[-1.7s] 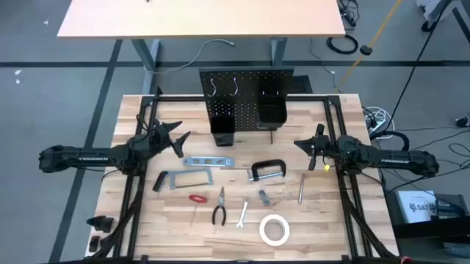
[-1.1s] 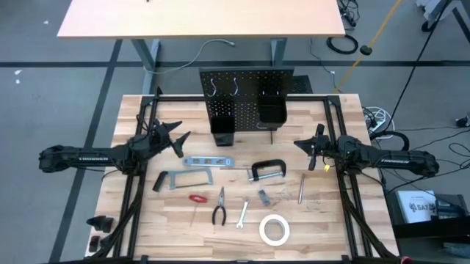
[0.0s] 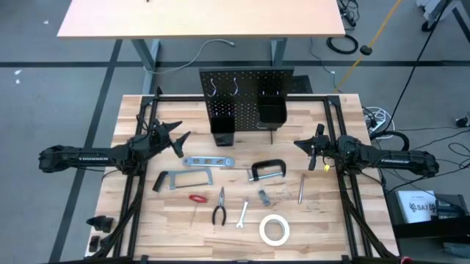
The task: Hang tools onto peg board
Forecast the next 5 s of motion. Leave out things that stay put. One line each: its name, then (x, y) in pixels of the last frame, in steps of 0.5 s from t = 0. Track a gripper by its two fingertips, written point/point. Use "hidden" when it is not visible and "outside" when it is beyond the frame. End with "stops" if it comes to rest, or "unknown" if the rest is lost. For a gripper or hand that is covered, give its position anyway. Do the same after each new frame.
robot's left gripper: (183, 122)/(191, 132) (183, 122)/(191, 132) (183, 122)/(191, 132) (183, 122)/(191, 132) (189, 130)/(193, 136) (192, 136)/(195, 143) (194, 137)/(194, 149) (194, 138)/(195, 149) (200, 160)/(200, 166) (207, 175)/(206, 182) (205, 192)/(204, 200)
robot's right gripper: (293, 142)/(293, 142) (293, 142)/(293, 142) (293, 142)/(293, 142) (293, 142)/(293, 142) (294, 140)/(294, 140) (294, 139)/(294, 138) (298, 136)/(298, 129) (283, 152)/(282, 145) (272, 172)/(272, 165) (265, 177)/(265, 169) (264, 177)/(264, 170)

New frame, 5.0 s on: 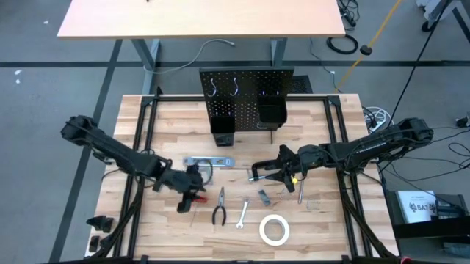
red T-handle hex key: (196, 205) (196, 205) (196, 205) (196, 205) (196, 204) (198, 203) (206, 192) (215, 172) (215, 152) (213, 135) (211, 119)
robot's left gripper: (205, 192)/(204, 200) (200, 194)/(198, 201) (195, 192)/(193, 198) (194, 193)/(192, 200) (197, 194)/(194, 200) (196, 196)/(195, 199) (205, 185)/(203, 189) (213, 161)/(213, 164) (206, 141)/(207, 144) (188, 113)/(190, 117) (198, 105)/(200, 108)

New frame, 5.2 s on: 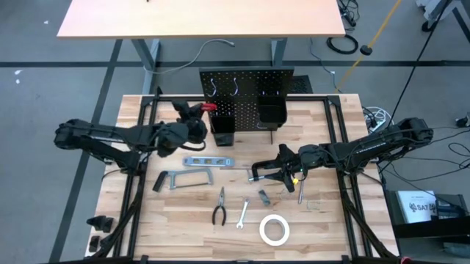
red T-handle hex key: (210, 112) (215, 113) (216, 113) (216, 114) (216, 118) (218, 122) (223, 128) stops
robot's left gripper: (203, 105)/(204, 108) (207, 105)/(208, 107) (208, 105)/(209, 108) (210, 107)/(211, 110) (211, 107)/(212, 112) (211, 107)/(212, 112) (207, 115)/(209, 121) (216, 144)/(217, 152) (219, 177)/(217, 184) (219, 176)/(218, 183) (213, 165)/(213, 172)

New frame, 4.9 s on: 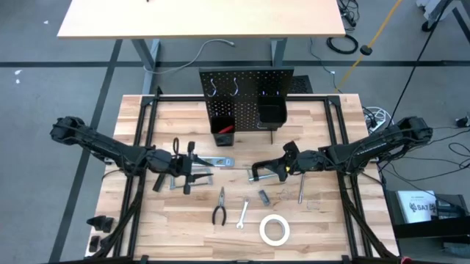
robot's right gripper: (265, 167)/(268, 163) (269, 172)/(272, 168) (268, 174)/(271, 170) (270, 167)/(274, 162) (284, 165)/(290, 160) (282, 173)/(289, 169) (292, 181)/(299, 178) (298, 191)/(305, 187) (300, 185)/(308, 182) (297, 186)/(304, 185) (299, 188)/(305, 187)

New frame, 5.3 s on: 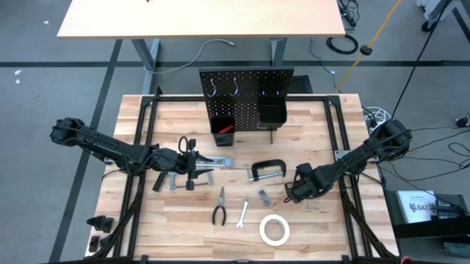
silver metal rod: (301, 188) (302, 189) hidden hidden hidden (247, 172) (228, 172) (226, 172) (224, 172) stops
robot's left gripper: (214, 162)/(214, 169) (214, 162)/(214, 169) (214, 162)/(214, 169) (215, 161)/(215, 168) (216, 162)/(216, 169) (217, 164)/(217, 172) (222, 167)/(220, 175) (226, 170)/(225, 178) (226, 172)/(225, 179) (226, 175)/(225, 176) (226, 176)/(226, 176)
robot's right gripper: (301, 188)/(303, 187) (297, 190)/(300, 189) (299, 190)/(299, 190) (298, 188)/(298, 188) (277, 178)/(278, 178) (250, 172)/(250, 171) (230, 174)/(230, 174) (224, 175)/(225, 174) (224, 174)/(224, 174) (225, 175)/(225, 174) (225, 177)/(226, 170)

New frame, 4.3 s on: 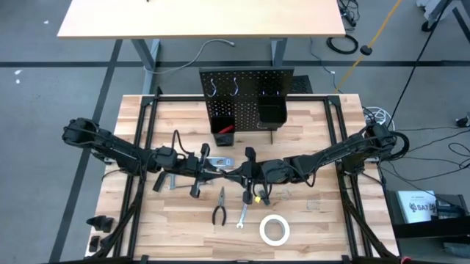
silver metal rod: (222, 172) (223, 171) (223, 170) (221, 153) (219, 126) (218, 121) (219, 121) (218, 122) (218, 122) (218, 126) hidden
robot's left gripper: (225, 175)/(225, 175) (226, 175)/(225, 175) (225, 176)/(225, 176) (222, 153)/(222, 153) (217, 116)/(217, 116) (219, 117)/(219, 118) (219, 117)/(220, 119) (218, 118)/(219, 120) (218, 119)/(219, 120) (213, 113)/(220, 121) (214, 114)/(220, 124)
robot's right gripper: (224, 175)/(225, 174) (225, 176)/(225, 172) (233, 179)/(235, 169) (255, 183)/(257, 174) (255, 176)/(258, 167) stops

